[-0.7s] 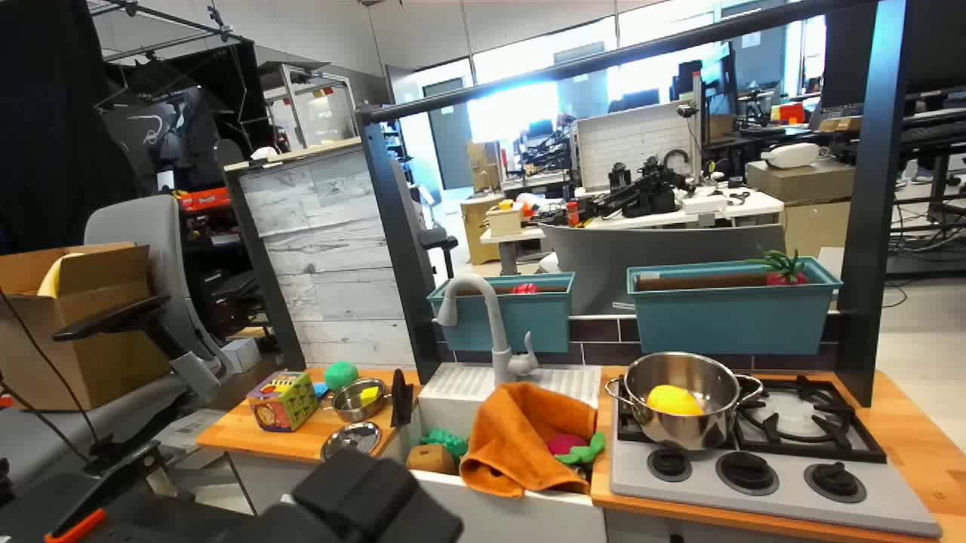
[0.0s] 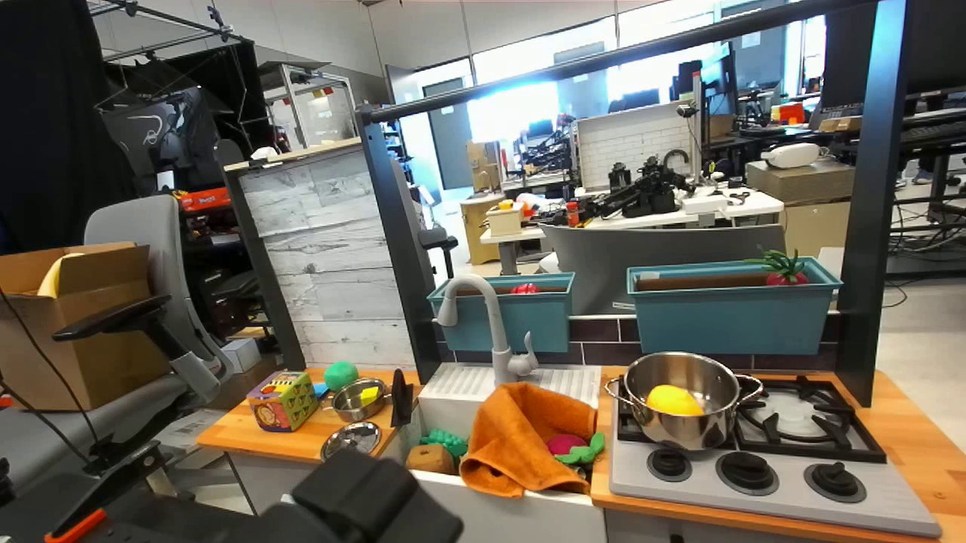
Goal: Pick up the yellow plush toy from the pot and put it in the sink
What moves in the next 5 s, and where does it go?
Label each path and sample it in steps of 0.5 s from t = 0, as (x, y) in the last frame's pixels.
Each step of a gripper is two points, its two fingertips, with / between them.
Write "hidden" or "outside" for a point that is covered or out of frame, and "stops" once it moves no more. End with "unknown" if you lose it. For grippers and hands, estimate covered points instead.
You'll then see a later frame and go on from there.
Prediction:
gripper: outside outside (428, 8)/(363, 25) (481, 67)/(429, 66) (557, 130)/(501, 138) (611, 202)/(536, 208) (623, 334)/(561, 304) (665, 335)/(605, 305) (676, 374)/(621, 338) (672, 386)/(622, 350) (693, 384)/(638, 349)

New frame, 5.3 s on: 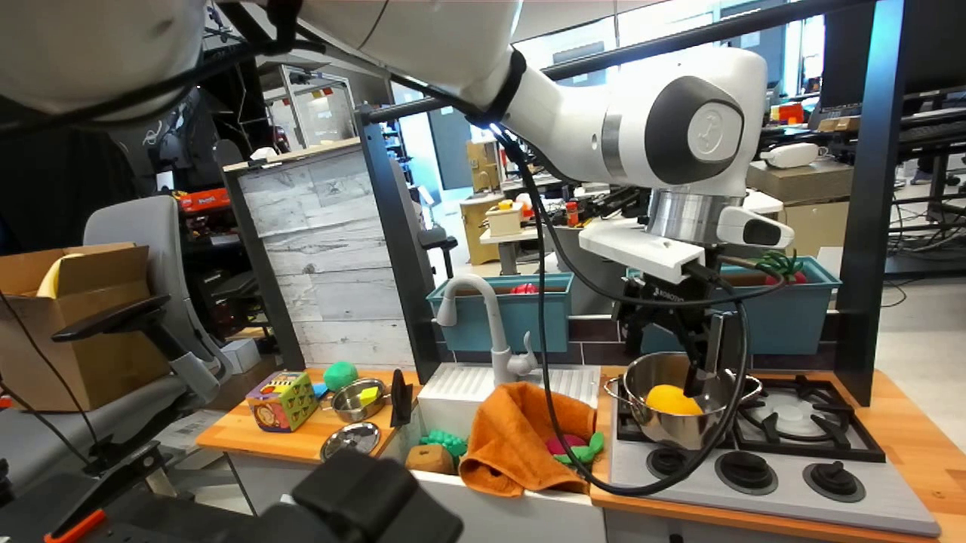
yellow plush toy: (675, 406) (675, 406) (675, 406) (675, 406) (674, 407) (677, 398) (684, 379) (645, 368) (576, 362) (508, 356) (466, 375)
gripper: (691, 394)/(634, 360) (686, 408)/(632, 374) (693, 406)/(641, 373) (693, 414)/(643, 382) (680, 403)/(659, 388) (675, 393)/(674, 393) (679, 381)/(678, 380) (677, 302)/(676, 302) (571, 297)/(570, 297) (505, 329)/(504, 329) (470, 357)/(469, 357)

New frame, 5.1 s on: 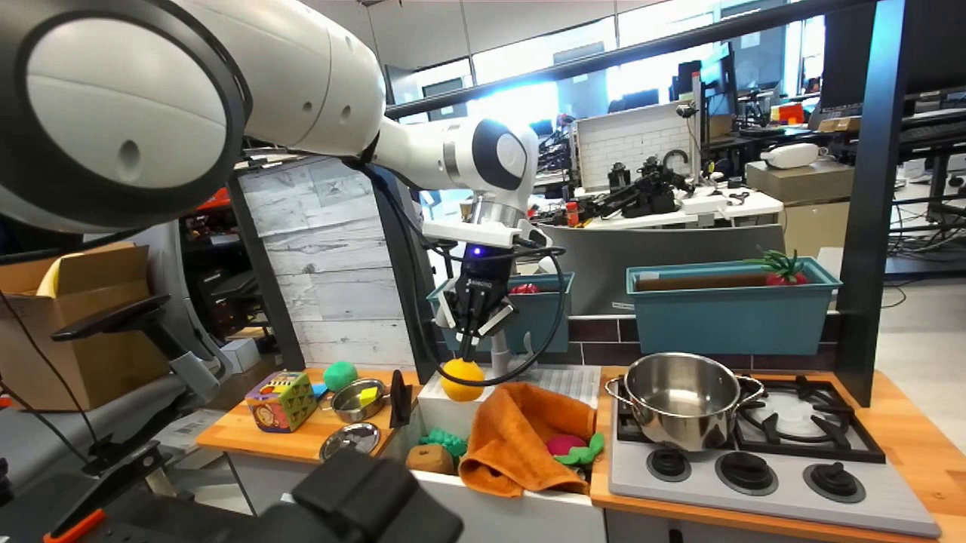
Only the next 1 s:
yellow plush toy: (462, 379) (454, 423) (456, 428)
gripper: (467, 361)/(466, 361) (470, 373)/(452, 369) (499, 364)/(453, 355)

